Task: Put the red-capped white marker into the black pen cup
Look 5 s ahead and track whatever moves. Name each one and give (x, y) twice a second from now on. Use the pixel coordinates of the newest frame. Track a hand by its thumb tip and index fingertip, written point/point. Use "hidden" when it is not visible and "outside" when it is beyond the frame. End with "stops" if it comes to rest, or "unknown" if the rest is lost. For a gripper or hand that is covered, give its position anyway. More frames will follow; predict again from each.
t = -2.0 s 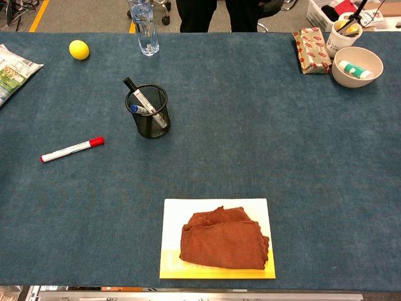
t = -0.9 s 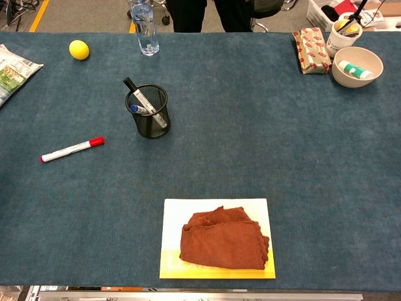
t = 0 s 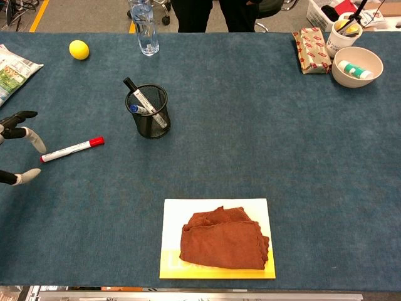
five-fingered robot hand: (39, 170)/(44, 152) (60, 162)/(64, 143) (72, 158)/(75, 139) (76, 155)/(79, 135) (76, 154)/(80, 127) (80, 156)/(84, 125) (84, 155)/(86, 134) (82, 153)/(83, 136) (80, 150)/(81, 137) (79, 149)/(80, 139) (78, 149)/(78, 140)

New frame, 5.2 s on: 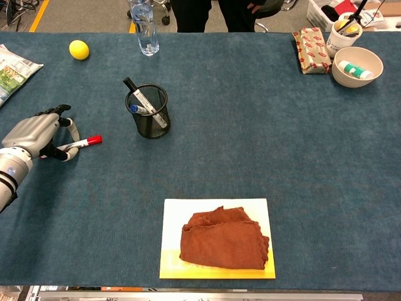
red-capped white marker: (71, 147) (78, 128) (83, 101) (99, 82) (117, 71) (128, 71) (140, 71) (146, 81) (146, 91) (150, 105) (150, 105)
five-fingered robot hand: (78, 149)/(78, 140) (81, 131)/(81, 122) (84, 105)/(84, 95) (102, 87)/(101, 75) (120, 75)/(120, 63) (130, 75)/(130, 64) (141, 75)/(140, 63) (147, 84)/(144, 71) (144, 91)/(139, 71) (131, 102)/(126, 62) (70, 96)/(75, 58)

